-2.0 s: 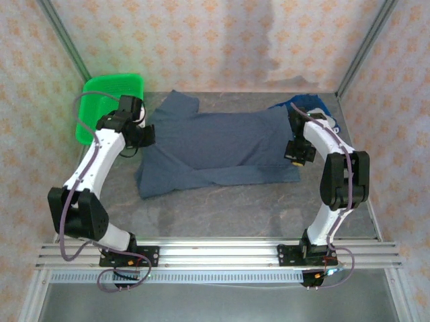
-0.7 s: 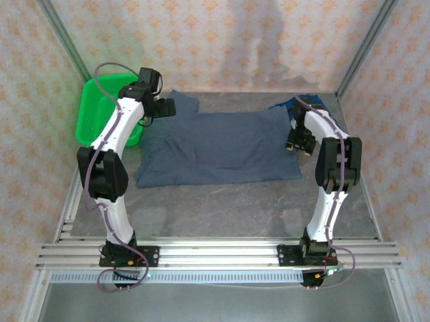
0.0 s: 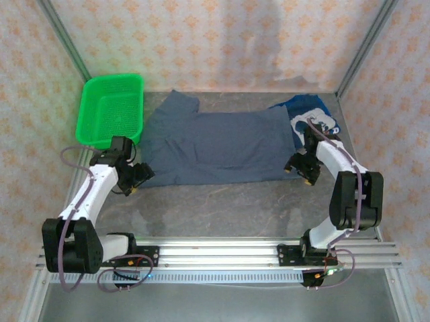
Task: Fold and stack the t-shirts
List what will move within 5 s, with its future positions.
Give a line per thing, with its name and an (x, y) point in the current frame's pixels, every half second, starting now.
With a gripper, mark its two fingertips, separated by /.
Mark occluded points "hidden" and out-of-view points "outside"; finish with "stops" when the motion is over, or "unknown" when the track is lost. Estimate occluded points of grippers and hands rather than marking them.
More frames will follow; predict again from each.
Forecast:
plain slate-blue t-shirt: (214, 144) (214, 144) (212, 152) (210, 163) stops
robot's left gripper: (135, 188)/(150, 177) (140, 185)/(150, 176) (137, 184)/(138, 183) (131, 211)/(139, 202) (148, 160)/(164, 151) (185, 162)/(194, 162) (184, 165)/(191, 166) (187, 164)/(188, 164) (191, 159)/(191, 159) (182, 157)/(198, 159) (150, 163)/(169, 156)
robot's right gripper: (290, 172)/(305, 181) (290, 172)/(302, 181) (298, 177)/(298, 177) (298, 188)/(304, 193) (284, 166)/(299, 177) (275, 162)/(291, 173) (275, 161)/(291, 172) (275, 159)/(291, 170) (275, 159)/(291, 170) (274, 159)/(290, 170) (266, 161)/(283, 169)

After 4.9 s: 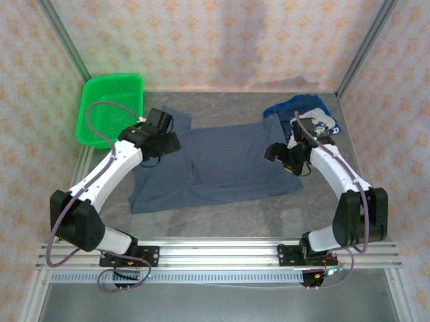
plain slate-blue t-shirt: (210, 164) (210, 164) (218, 168) (216, 179) stops
robot's left gripper: (153, 151)/(174, 144) (156, 182)/(164, 178) (159, 191)/(167, 187) (154, 207)/(166, 202) (160, 136)/(178, 128) (160, 124)/(175, 119) (155, 122)/(170, 117) (154, 121)/(168, 116) (160, 119)/(171, 114) (166, 119)/(171, 116) (171, 117)/(171, 117)
robot's right gripper: (268, 159)/(285, 168) (275, 175)/(285, 180) (289, 190)/(298, 196) (298, 200)/(310, 208) (290, 138)/(304, 145) (283, 130)/(292, 134) (283, 132)/(290, 135) (285, 133)/(285, 133) (282, 133)/(282, 133) stops

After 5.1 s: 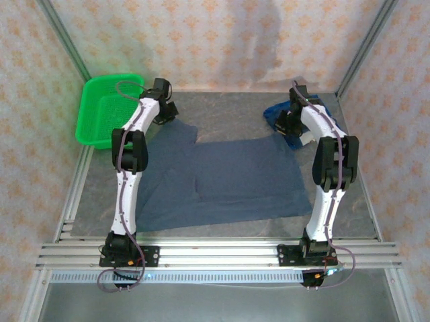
plain slate-blue t-shirt: (216, 179) (216, 180) (217, 181) (218, 184) (219, 191) (219, 192) (220, 193) (220, 193) (220, 193) (221, 192) (224, 190)
robot's left gripper: (170, 118)/(170, 118) (161, 106)/(161, 106) (151, 117)/(151, 117) (138, 152)/(138, 152) (132, 187)/(132, 187) (133, 204)/(133, 204) (127, 209)/(137, 198) (137, 179)/(149, 170) (159, 182)/(167, 179) (166, 187)/(174, 185) (175, 198)/(185, 197)
robot's right gripper: (280, 131)/(280, 131) (282, 126)/(282, 126) (291, 131)/(291, 131) (293, 142)/(294, 142) (294, 160)/(295, 160) (294, 166)/(294, 166) (291, 169)/(298, 173) (278, 159)/(294, 169) (267, 166)/(283, 175) stops

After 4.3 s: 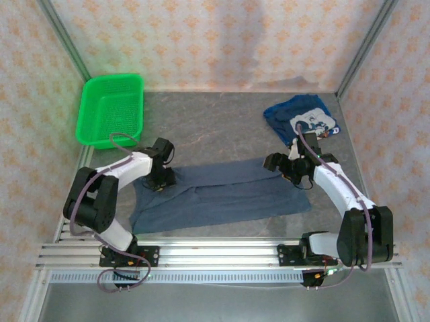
plain slate-blue t-shirt: (220, 193) (223, 191) (226, 189) (230, 187) (221, 185) (220, 186) stops
robot's left gripper: (162, 187)/(171, 184) (171, 197)/(181, 196) (173, 199)/(183, 197) (177, 176)/(181, 175) (166, 177)/(172, 175) (165, 175)/(175, 172) (170, 174)/(174, 173) (170, 172)/(170, 172) (173, 179)/(173, 179) (171, 189)/(181, 189) (162, 186)/(170, 184)
robot's right gripper: (266, 166)/(282, 175) (266, 166)/(282, 175) (266, 166)/(282, 174) (266, 162)/(281, 170) (268, 159)/(283, 167) stops

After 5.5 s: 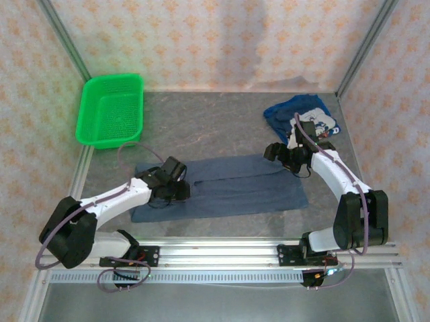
robot's left gripper: (180, 193)/(187, 192) (151, 181)/(164, 176) (140, 175)/(150, 170) (148, 160)/(150, 159) (147, 149)/(150, 148) (138, 143)/(151, 138) (144, 195)/(155, 188) (144, 198)/(152, 192) (143, 193)/(150, 187) (144, 189)/(150, 184) (146, 186)/(148, 185)
robot's right gripper: (267, 156)/(282, 164) (266, 157)/(282, 165) (266, 157)/(281, 166) (268, 159)/(283, 166) (282, 173)/(290, 176) (285, 170)/(298, 177) (271, 163)/(289, 172) (268, 161)/(285, 170) stops

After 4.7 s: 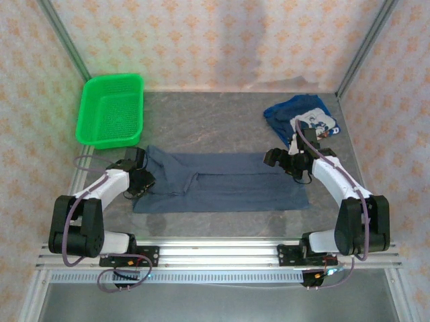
plain slate-blue t-shirt: (219, 182) (219, 183) (218, 184) (218, 184) (218, 184) (218, 184) (224, 177) (224, 170) (217, 166) (211, 162) (210, 162)
robot's left gripper: (145, 188)/(149, 184) (147, 185)/(147, 185) (142, 193)/(142, 193) (133, 199)/(142, 191) (134, 194)/(146, 184) (145, 192)/(154, 186) (162, 174)/(168, 172) (187, 130)/(192, 129) (204, 113)/(207, 111) (196, 103)/(209, 93) (162, 135)/(179, 126)
robot's right gripper: (267, 161)/(285, 170) (267, 161)/(285, 170) (266, 162)/(284, 171) (267, 161)/(285, 170) (280, 164)/(299, 175) (271, 162)/(281, 169) (272, 180)/(276, 182) (250, 191)/(255, 193) (207, 189)/(211, 192) (209, 173)/(224, 182) (242, 196)/(256, 202)

